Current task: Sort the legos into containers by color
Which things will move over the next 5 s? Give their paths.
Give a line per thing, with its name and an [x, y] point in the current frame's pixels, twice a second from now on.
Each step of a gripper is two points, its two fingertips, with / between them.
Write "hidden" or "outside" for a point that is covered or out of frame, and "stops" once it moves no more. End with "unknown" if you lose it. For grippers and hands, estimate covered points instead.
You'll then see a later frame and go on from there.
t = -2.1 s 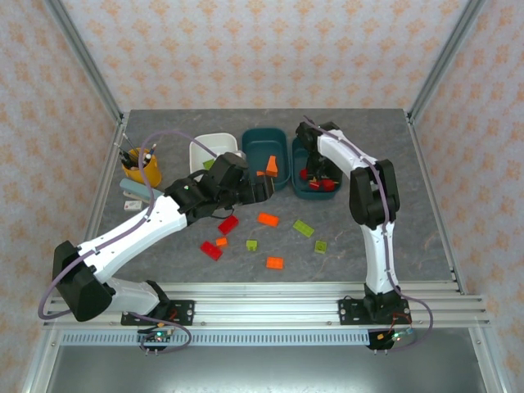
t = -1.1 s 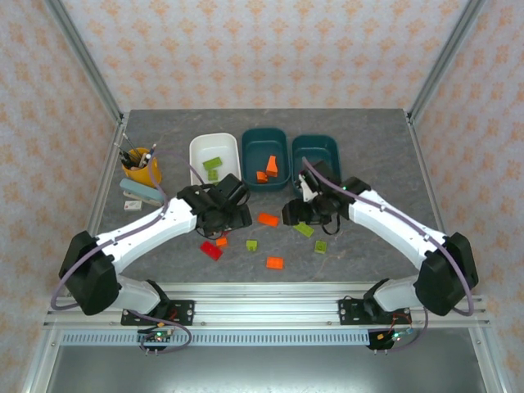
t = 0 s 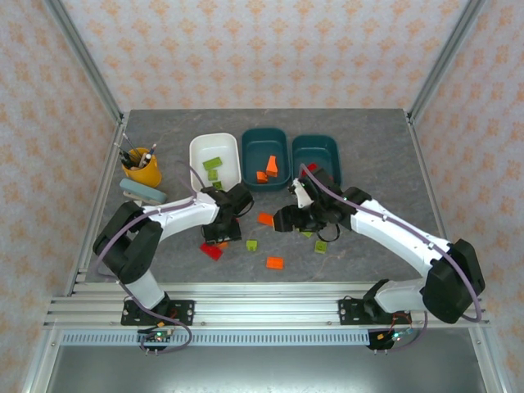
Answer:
small orange lego brick: [222, 242] hidden hidden hidden hidden [257, 166] stops
red lego brick: [211, 250] [211, 250] [211, 250] [211, 250] [211, 250] [211, 250] [211, 250] [213, 247] [216, 243] [220, 238] [266, 189]
robot's left gripper: [215, 242]/[231, 239] [226, 239]/[241, 236] [230, 240]/[240, 239] [242, 195]/[251, 193] [255, 155]/[263, 153] [249, 163]/[264, 159] [220, 143]/[241, 134] [141, 242]/[162, 224] [129, 267]/[148, 246] [137, 267]/[155, 247] [182, 232]/[199, 216]
robot's right gripper: [276, 226]/[293, 226] [276, 227]/[292, 227] [273, 226]/[289, 226] [290, 179]/[305, 186] [297, 146]/[310, 159] [296, 151]/[310, 163] [248, 195]/[268, 192] [207, 254]/[223, 240] [207, 256]/[217, 245] [210, 250]/[216, 244] [252, 180]/[259, 178]

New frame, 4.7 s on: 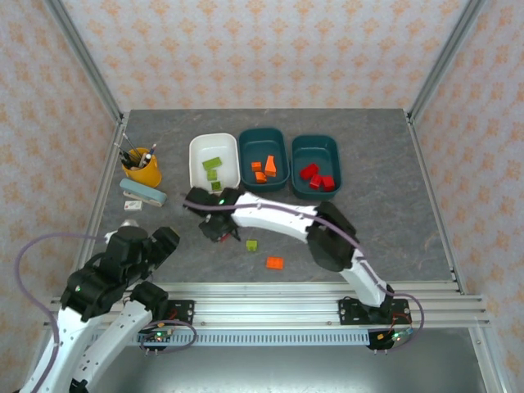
red lego brick: [221, 236] [291, 163] [304, 152] [303, 155] [303, 156] [303, 156] [303, 156] [303, 156] [303, 156] hidden hidden
small green lego brick: [251, 245] [251, 245] [251, 245] [251, 245] [251, 245] [251, 245] [251, 245] [251, 245] hidden [225, 176] [228, 181]
robot's left gripper: [157, 254]/[174, 236] [206, 209]/[225, 195] [238, 180]/[259, 169] [253, 182]/[275, 174] [247, 210]/[271, 208] [234, 238]/[259, 239] [244, 244]/[259, 245] [245, 237]/[255, 237] [221, 180]/[231, 177] [221, 179]/[230, 177] [216, 182]/[232, 177]
robot's right gripper: [215, 232]/[222, 227] [294, 157]/[301, 158] [301, 148]/[308, 150] [300, 151]/[314, 156] [297, 167]/[313, 171] [295, 224]/[314, 228] [295, 223]/[314, 227] [294, 222]/[313, 226] [272, 189]/[288, 194] [263, 179]/[278, 184] [263, 184]/[280, 189]

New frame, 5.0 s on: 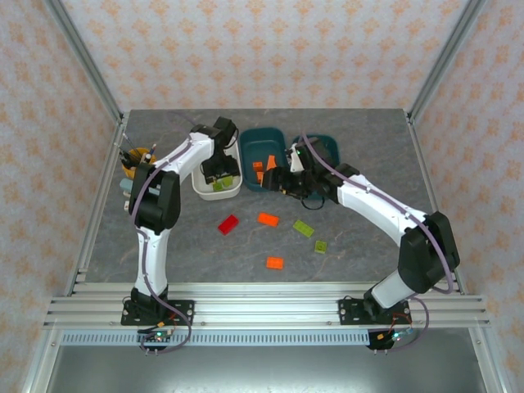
red lego brick: [228, 224] [228, 224] [228, 224] [229, 227] [230, 228] hidden hidden [324, 159] stops
robot's left gripper: [216, 182]/[232, 177] [195, 181]/[218, 172] [170, 225]/[194, 214] [160, 246]/[183, 235] [173, 248]/[194, 237] [212, 225]/[232, 215] [253, 186]/[273, 175] [262, 179]/[282, 170] [260, 190]/[280, 180] [280, 219]/[300, 208] [293, 234]/[307, 220]
robot's right gripper: [263, 184]/[280, 189] [239, 205]/[260, 208] [222, 219]/[245, 227] [227, 221]/[239, 229] [234, 221]/[241, 225] [276, 181]/[284, 184] [322, 154]/[329, 156] [321, 154]/[330, 155] [314, 153]/[330, 154] [319, 172]/[338, 177] [332, 204]/[351, 210]

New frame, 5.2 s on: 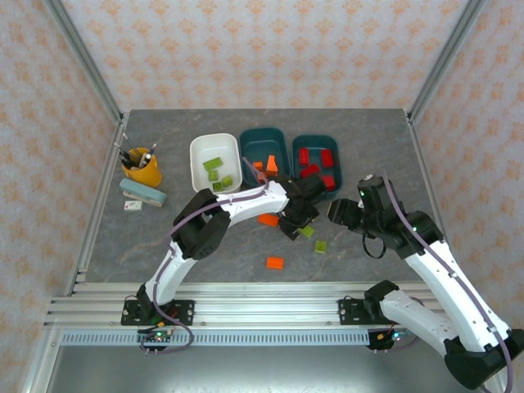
long green lego brick: [304, 228] [305, 227] [304, 227] [303, 228] [299, 226] [258, 192] [228, 165] [225, 160] [230, 166] stops
robot's left gripper: [296, 235]/[309, 222] [300, 231]/[309, 222] [298, 232]/[305, 224] [298, 232]/[305, 225] [296, 229]/[302, 224] [258, 195]/[265, 189] [217, 159]/[225, 155] [222, 165]/[232, 162] [217, 164]/[233, 158] [198, 179]/[219, 168] [188, 220]/[209, 207]
robot's right gripper: [334, 210]/[353, 216] [338, 219]/[357, 225] [338, 220]/[356, 227] [338, 220]/[356, 227] [337, 220]/[355, 226] [314, 203]/[330, 209] [282, 182]/[297, 188] [267, 168]/[282, 176] [267, 189]/[285, 190] [260, 223]/[278, 211] [262, 225]/[277, 214]

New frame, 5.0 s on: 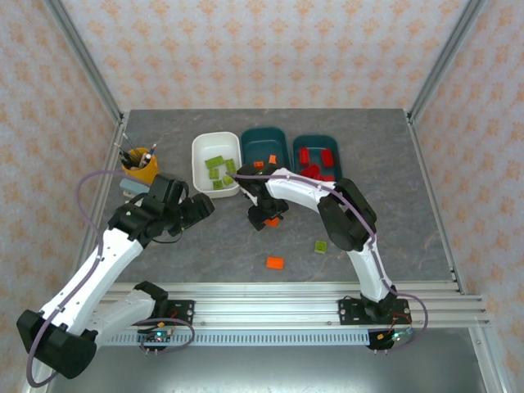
long orange lego brick: [268, 219] [269, 220] [271, 209] [270, 167] [268, 156] [263, 154] stops
robot's left gripper: [188, 220]/[209, 207] [190, 222]/[211, 209] [199, 220]/[218, 207] [217, 198]/[237, 185] [225, 191]/[245, 179] [223, 191]/[243, 179] [231, 196]/[252, 188] [284, 219]/[306, 221] [309, 239]/[333, 247] [313, 246]/[323, 249] [298, 233]/[306, 235]
robot's right gripper: [262, 226]/[277, 214] [264, 223]/[272, 217] [268, 210]/[275, 207] [268, 150]/[275, 150] [265, 150]/[271, 149] [255, 148]/[270, 149] [266, 136]/[281, 138] [319, 189]/[334, 195] [358, 226]/[377, 237] [361, 230]/[380, 241] [343, 228]/[360, 237]

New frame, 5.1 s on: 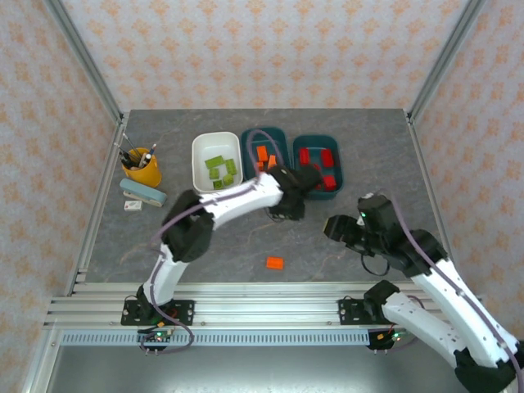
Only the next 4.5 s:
medium orange lego brick: [275, 263] [275, 263] [275, 263] [275, 263] [275, 263] [275, 263] [275, 263] [275, 263] [274, 223] [273, 183]
robot's left gripper: [283, 215]/[291, 216] [223, 169]/[231, 166] [221, 146]/[227, 142] [219, 151]/[232, 143] [216, 161]/[235, 152] [202, 224]/[226, 218] [197, 245]/[219, 238] [198, 257]/[218, 249] [203, 251]/[223, 243] [215, 215]/[233, 202]
robot's right gripper: [328, 227]/[345, 235] [268, 201]/[283, 205] [243, 182]/[258, 186] [247, 189]/[264, 192] [267, 227]/[289, 225] [266, 252]/[292, 255] [265, 260]/[288, 264] [270, 262]/[285, 265] [265, 231]/[278, 234] [265, 162]/[275, 170]

